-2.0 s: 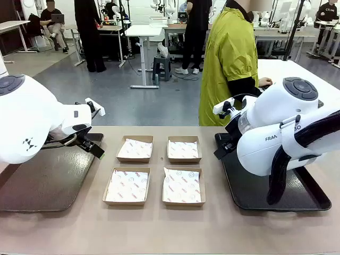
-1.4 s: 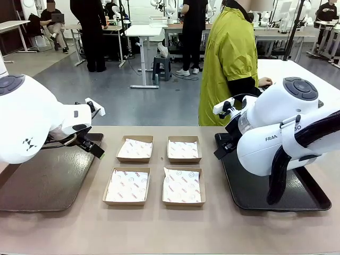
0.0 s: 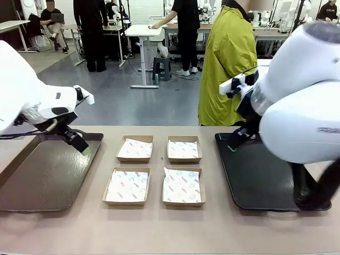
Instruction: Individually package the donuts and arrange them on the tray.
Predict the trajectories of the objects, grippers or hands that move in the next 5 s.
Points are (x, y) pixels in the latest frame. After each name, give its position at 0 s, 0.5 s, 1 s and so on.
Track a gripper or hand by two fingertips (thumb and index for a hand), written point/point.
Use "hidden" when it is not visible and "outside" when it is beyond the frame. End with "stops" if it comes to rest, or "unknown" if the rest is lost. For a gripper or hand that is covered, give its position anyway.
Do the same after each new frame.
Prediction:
yellow frosted donut: hidden hidden (269, 91) (233, 92) (194, 92) (158, 93) (148, 97) (144, 102) (138, 106) (136, 106) (140, 103)
chocolate donut with colorful sprinkles: hidden hidden (280, 86) (252, 90) (216, 93) (181, 96) (173, 101) (173, 105) (168, 107) (166, 107) (169, 104)
red glazed donut: hidden hidden (261, 80) (240, 83) (214, 86) (186, 87) (181, 91) (176, 93) (169, 95) (167, 95) (170, 92)
dark donut with white and purple sprinkles: hidden hidden (250, 85) (222, 85) (191, 84) (162, 84) (155, 87) (148, 90) (141, 93) (138, 93) (142, 91)
small black serving tray: hidden hidden (270, 91) (242, 92) (207, 94) (172, 95) (163, 100) (160, 104) (155, 106) (153, 106) (156, 103)
hand on the left: outside outside (252, 91)/(250, 96) (215, 88)/(212, 93) (176, 87)/(173, 91) (144, 87)/(139, 89) (134, 90)/(129, 93) (125, 94)/(120, 98) (117, 98)/(112, 103) (115, 99)/(111, 103) (119, 96)/(115, 100)
hand on the right: outside outside (277, 79)/(281, 81) (259, 86)/(264, 88) (233, 91)/(238, 94) (203, 94)/(208, 98) (199, 99)/(204, 103) (198, 99)/(203, 104) (191, 100)/(197, 104) (189, 100)/(195, 104) (192, 100)/(198, 104)
robot's left gripper: (87, 153)/(70, 140) (75, 149)/(58, 134) (76, 135)/(63, 133) (26, 113)/(39, 132) (11, 116)/(21, 144) (10, 117)/(16, 144) stops
robot's right gripper: (253, 133)/(232, 148) (269, 131)/(245, 147) (272, 129)/(252, 124) (300, 133)/(302, 107) (311, 161)/(314, 137) stops

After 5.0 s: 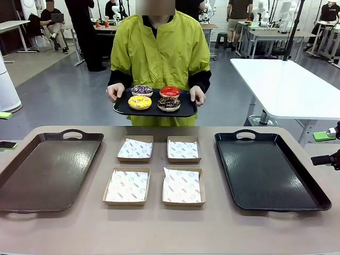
paper-lined cardboard box: (127, 186) (127, 186) (127, 186) (127, 186) (127, 186) (127, 186) (127, 186) (127, 186) (127, 186) (125, 188) (125, 157)
yellow frosted donut: (140, 103) (147, 99) (152, 96) (150, 95) (148, 95) stops
chocolate donut with colorful sprinkles: (169, 104) (174, 100) (179, 98) (177, 97) (175, 96) stops
red glazed donut: (170, 92) (175, 90) (180, 88) (177, 87) (175, 87) stops
dark donut with white and purple sprinkles: (142, 91) (149, 88) (154, 86) (152, 86) (149, 86) stops
small black serving tray: (156, 103) (161, 99) (167, 97) (165, 96) (163, 96) stops
hand on the left: (119, 96)/(115, 100) (126, 94)/(122, 98) (132, 91)/(129, 95) (130, 91)/(126, 95) stops
hand on the right: (192, 100)/(198, 104) (197, 97)/(202, 101) (199, 95)/(205, 99) (198, 95)/(203, 98) (197, 94)/(201, 97) stops
robot's left gripper: (10, 120)/(16, 147) (34, 104)/(27, 129) (87, 130)/(62, 140) (108, 166)/(82, 165) (118, 178)/(93, 176) (121, 179)/(95, 177) (120, 180)/(94, 177) (111, 185)/(108, 185) (115, 185)/(106, 183) (111, 183)/(110, 183) (108, 155)/(108, 155)

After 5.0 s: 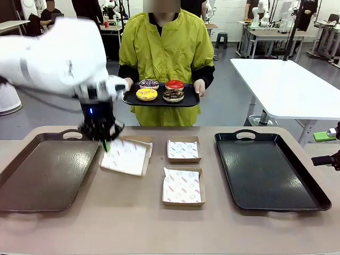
paper-lined cardboard box: (125, 157) (127, 121) (132, 108) (134, 108) (133, 109) (133, 110) (133, 110) (131, 110) (112, 107) (70, 103) (67, 111)
yellow frosted donut: (147, 95) (149, 94) (151, 94) (151, 91) (147, 86) (136, 111) (137, 112) (135, 111) (117, 109) (75, 105) (73, 113)
chocolate donut with colorful sprinkles: (173, 96) (175, 95) (177, 96) (178, 97) (179, 98) (179, 99) (177, 100) (172, 100) (170, 99) (172, 98) (176, 96)
red glazed donut: (174, 86) (176, 84) (177, 86) (178, 87) (179, 88) (179, 89) (176, 90) (171, 91) (169, 91) (171, 90) (175, 88)
dark donut with white and purple sprinkles: (149, 84) (150, 83) (152, 85) (153, 86) (153, 89) (153, 90) (150, 91) (145, 92) (143, 91) (145, 91) (149, 89)
small black serving tray: (161, 95) (163, 94) (165, 95) (165, 96) (167, 98) (167, 99) (165, 99) (160, 100) (158, 100) (159, 99) (164, 97)
hand on the left: (128, 89)/(124, 93) (128, 87)/(124, 91) (158, 86)/(156, 92) (155, 86)/(160, 93) (146, 82)/(156, 86) (139, 100)/(148, 104) (135, 85)/(142, 84) (126, 93)/(123, 96) (123, 94)/(119, 97) (124, 95)/(120, 98) (129, 92)/(125, 96)
robot's left gripper: (108, 155)/(108, 155) (110, 115)/(110, 115) (116, 104)/(116, 104) (117, 104)/(117, 104) (117, 104)/(117, 104) (117, 104)/(117, 104) (117, 104)/(117, 104) (117, 104)/(117, 104) (94, 100)/(93, 100) (52, 97)/(52, 97) (51, 105)/(51, 105)
robot's right gripper: (313, 162)/(314, 139) (313, 162)/(314, 139) (313, 162)/(314, 139) (313, 162)/(314, 139) (313, 162)/(314, 139) (313, 162)/(314, 139) (313, 162)/(314, 139) (313, 162)/(314, 139) (295, 153)/(287, 131) (255, 140)/(234, 125) (245, 144)/(221, 132)

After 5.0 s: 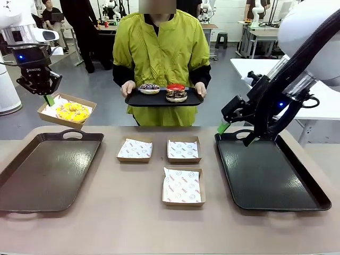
paper-lined cardboard box: (67, 111) (67, 109) (51, 120) (45, 155) (47, 155) (48, 156) (50, 161) (52, 172) (51, 179) (51, 182) (52, 185)
yellow frosted donut: (73, 113) (73, 111) (57, 121) (51, 157) (54, 158) (55, 159) (56, 165) (58, 175) (56, 181) (57, 184) (57, 186)
robot's left gripper: (51, 105)/(51, 105) (51, 104)/(51, 104) (35, 113)/(34, 113) (28, 149)/(27, 149) (31, 151)/(31, 151) (31, 151)/(31, 151) (33, 156)/(33, 156) (36, 170)/(36, 170) (33, 171)/(33, 171) (37, 175)/(34, 175) (41, 174)/(31, 174)
robot's right gripper: (245, 144)/(221, 132) (248, 146)/(222, 135) (225, 184)/(194, 186) (221, 191)/(193, 193) (213, 187)/(186, 187) (214, 187)/(187, 187) (214, 185)/(188, 184) (214, 185)/(187, 183) (215, 187)/(189, 184) (212, 189)/(192, 187) (208, 190)/(195, 188)

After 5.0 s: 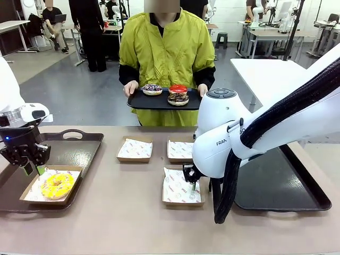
paper-lined cardboard box: (184, 187) (184, 187) (184, 187) (190, 171) (198, 135) (191, 117) (192, 117) (191, 114) (191, 114) (191, 115) (197, 119)
chocolate donut with colorful sprinkles: (178, 99) (178, 99) (177, 99) (177, 99) (178, 99) (177, 99) (175, 99) (174, 86) (182, 97) (189, 109) (196, 118)
hand on the left: (131, 93)/(127, 96) (131, 93)/(127, 96) (132, 92)/(128, 96) (131, 91)/(127, 95) (130, 85)/(123, 95) (169, 89)/(178, 85) (178, 96)/(188, 99) (174, 83)/(185, 83) (181, 93)/(191, 95) (181, 92)/(189, 97) (158, 93)/(161, 99)
robot's left gripper: (41, 174)/(31, 174) (47, 172)/(25, 172) (50, 170)/(23, 171) (43, 146)/(25, 157) outside outside stops
robot's right gripper: (208, 190)/(195, 188) (202, 190)/(200, 189) (202, 189)/(201, 189) (209, 170)/(208, 170) (217, 133)/(216, 133) (209, 116)/(208, 116) stops

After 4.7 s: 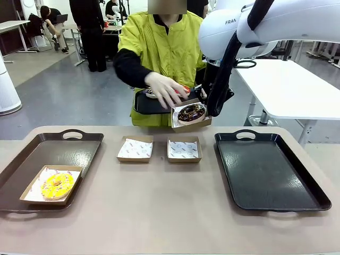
paper-lined cardboard box: (191, 115) (201, 121) (231, 140) (256, 160) (256, 168) (256, 167) (256, 167) (255, 167) (252, 171) (250, 176) (250, 177)
chocolate donut with colorful sprinkles: (191, 114) (200, 120) (227, 139) (252, 160) (253, 168) (252, 167) (252, 167) (252, 168) (250, 171) (248, 176) (248, 177)
red glazed donut: (180, 91) (175, 92) (169, 92) (166, 92) (168, 92) (175, 91) (179, 90) stops
dark donut with white and purple sprinkles: (155, 92) (149, 92) (143, 93) (140, 93) (142, 93) (149, 91) (153, 90) stops
small black serving tray: (169, 101) (165, 101) (158, 101) (154, 101) (157, 101) (164, 100) (168, 100) stops
hand on the left: (181, 91)/(188, 98) (143, 94)/(143, 99) (124, 96)/(120, 100) (120, 97)/(116, 100) (122, 96)/(118, 99) (130, 94)/(126, 96) (133, 93)/(130, 96) stops
hand on the right: outside (198, 97)/(202, 100) (194, 97)/(198, 100) (190, 97)/(194, 100) (192, 97)/(196, 100) (199, 96)/(203, 99) (203, 97)/(207, 100) stops
robot's left gripper: outside outside (14, 101)/(5, 121) (72, 110)/(54, 122) (100, 125)/(79, 128) (123, 137)/(102, 136) (128, 139)/(106, 138) (127, 138)/(106, 137) (127, 139)/(106, 138) (130, 143)/(109, 143) (130, 146)/(113, 147)
robot's right gripper: (208, 114)/(208, 114) (210, 115)/(210, 115) (255, 136)/(254, 136) (276, 160)/(276, 159) (274, 167)/(274, 167) (275, 166)/(274, 166) (275, 166)/(274, 166) (275, 166)/(274, 166) (271, 169)/(271, 169) (268, 176)/(268, 176) (271, 176)/(266, 176)

